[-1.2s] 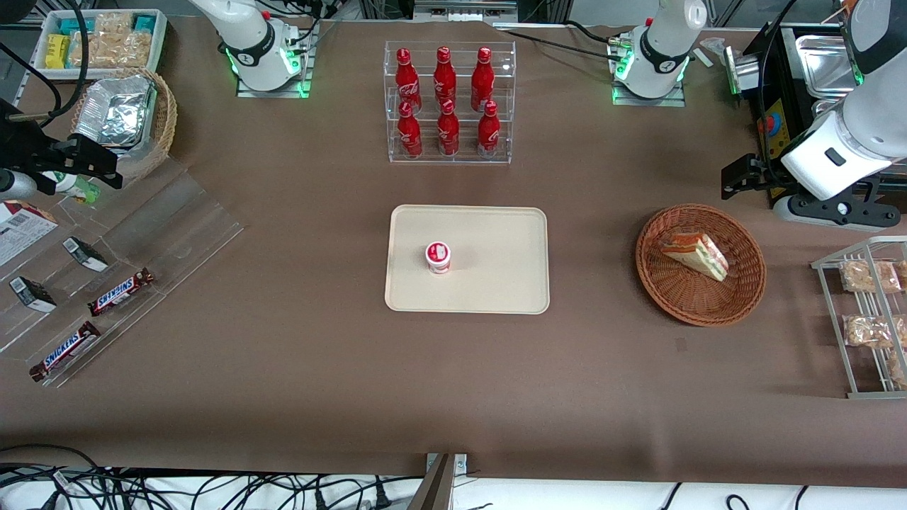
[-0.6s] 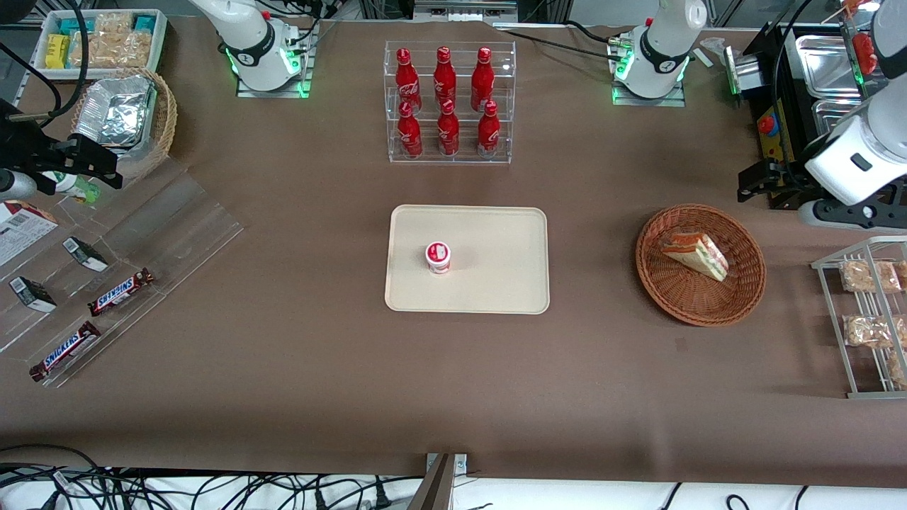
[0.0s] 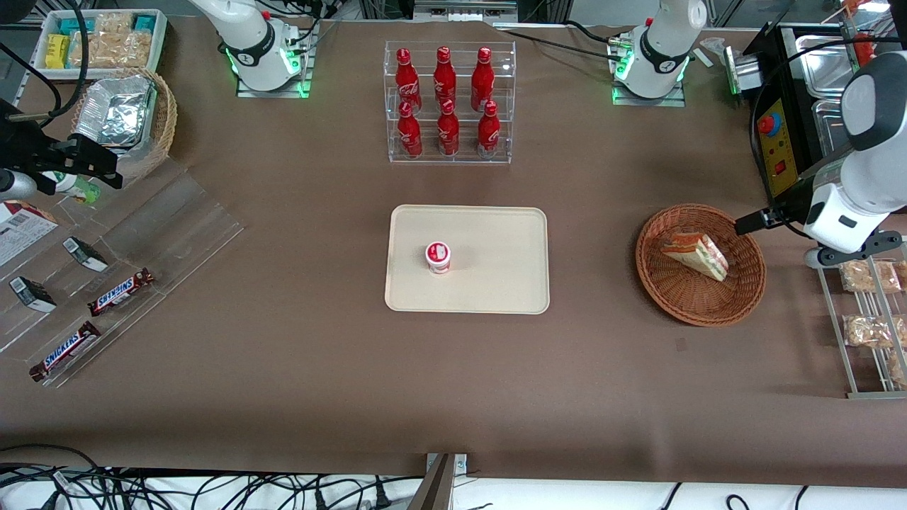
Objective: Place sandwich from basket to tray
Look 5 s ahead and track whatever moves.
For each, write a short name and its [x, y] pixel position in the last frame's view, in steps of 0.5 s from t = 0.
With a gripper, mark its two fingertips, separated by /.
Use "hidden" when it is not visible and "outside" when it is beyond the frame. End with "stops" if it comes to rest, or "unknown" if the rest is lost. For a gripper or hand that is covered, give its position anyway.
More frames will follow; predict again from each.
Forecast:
wrapped triangular sandwich: [697, 255] [697, 255] [697, 255] [697, 255] [697, 255] [702, 256] [715, 253] [719, 244] [673, 233] [591, 228] [537, 238]
gripper: [739, 229]/[783, 217] [721, 246]/[754, 221] [705, 257]/[727, 227] [692, 264]/[711, 234] [688, 261]/[703, 237] [692, 256]/[699, 245] [712, 253]/[717, 246] [729, 234]/[736, 229] [673, 223]/[682, 222] [580, 201]/[590, 203] [529, 219]/[537, 220]

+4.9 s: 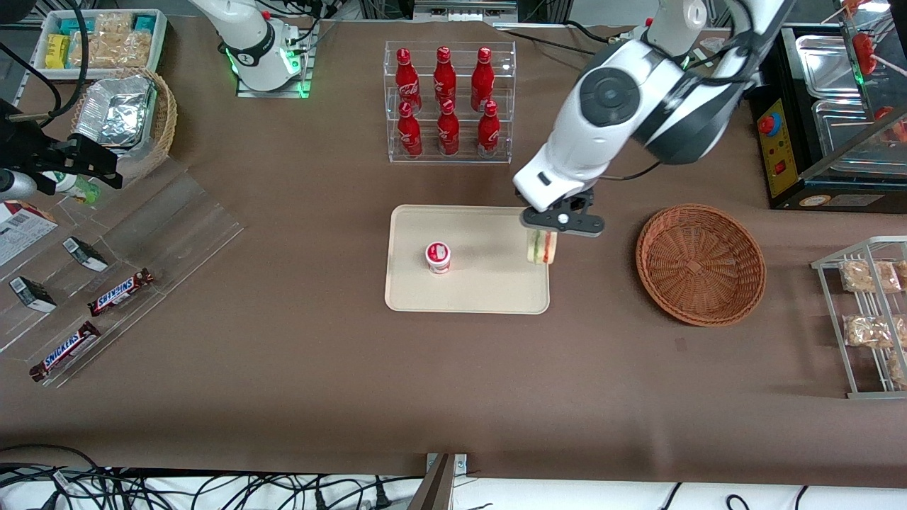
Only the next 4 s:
wrapped triangular sandwich: [541, 235] [524, 247] [513, 253] stops
gripper: [537, 212]/[546, 214] [514, 237]/[522, 237] [507, 240]/[514, 240] [504, 239]/[511, 239] [495, 243]/[519, 242] [519, 262]/[561, 255] [587, 273]/[632, 257] [669, 249]/[719, 240] [737, 206]/[795, 211]

